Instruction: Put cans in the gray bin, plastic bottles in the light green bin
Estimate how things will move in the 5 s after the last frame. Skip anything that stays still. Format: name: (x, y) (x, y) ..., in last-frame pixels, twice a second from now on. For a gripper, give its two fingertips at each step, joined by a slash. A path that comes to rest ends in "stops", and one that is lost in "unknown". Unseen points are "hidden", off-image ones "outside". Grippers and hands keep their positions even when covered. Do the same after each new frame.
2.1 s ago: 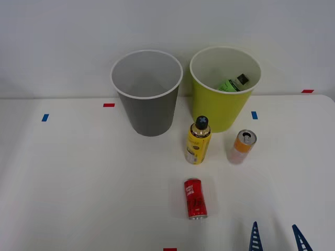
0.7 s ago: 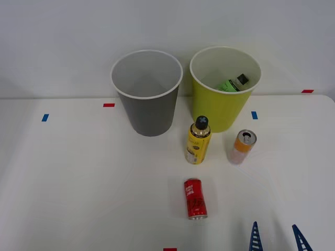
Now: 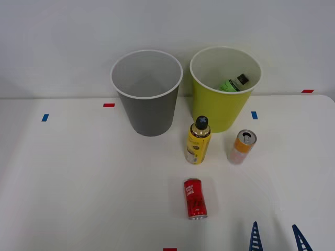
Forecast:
robot's right gripper: (257, 224)/(293, 227) (257, 224)/(293, 227) (257, 224)/(293, 227) (257, 224)/(293, 227) (257, 224)/(293, 227) (254, 227)/(292, 229) (248, 207)/(290, 209) (244, 192)/(281, 193) (236, 166)/(271, 168) (229, 150)/(261, 152) (229, 135)/(261, 137)

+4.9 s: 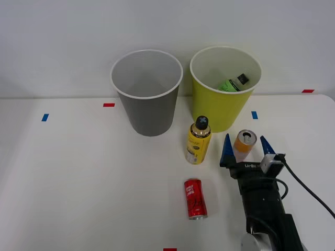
orange and pink can: (242, 147) (242, 147) (242, 146) (243, 145) (250, 149) (264, 152) (270, 130) (247, 89) (214, 62) (179, 47) (161, 54)
robot's right gripper: (229, 135)/(261, 138) (226, 135)/(258, 136) (226, 132)/(256, 132) (240, 132)/(245, 132) (248, 136)/(249, 136) (264, 141)/(265, 141) (274, 117)/(275, 117) (262, 70)/(262, 70) (209, 36)/(210, 36) (177, 22)/(178, 23) (145, 21)/(146, 21)

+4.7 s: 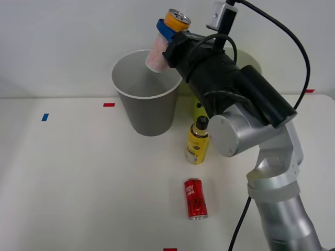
orange and pink can: (167, 41) (158, 61) (148, 81) (141, 96) (144, 100) (148, 107) hidden hidden hidden hidden hidden
robot's right gripper: (168, 21)/(169, 21) (137, 19)/(138, 19) (132, 18)/(144, 18) (120, 15)/(158, 14) (129, 11)/(167, 10) (159, 10)/(198, 11) (219, 60)/(257, 57) (265, 110)/(308, 106) (273, 154)/(314, 154) (268, 183)/(307, 189) (267, 199)/(306, 209)

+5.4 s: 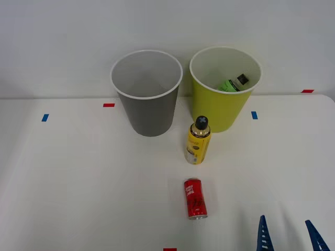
robot's right gripper: (265, 218)/(306, 223) (262, 226)/(302, 227) (257, 231)/(297, 229) (265, 229)/(305, 231) stops

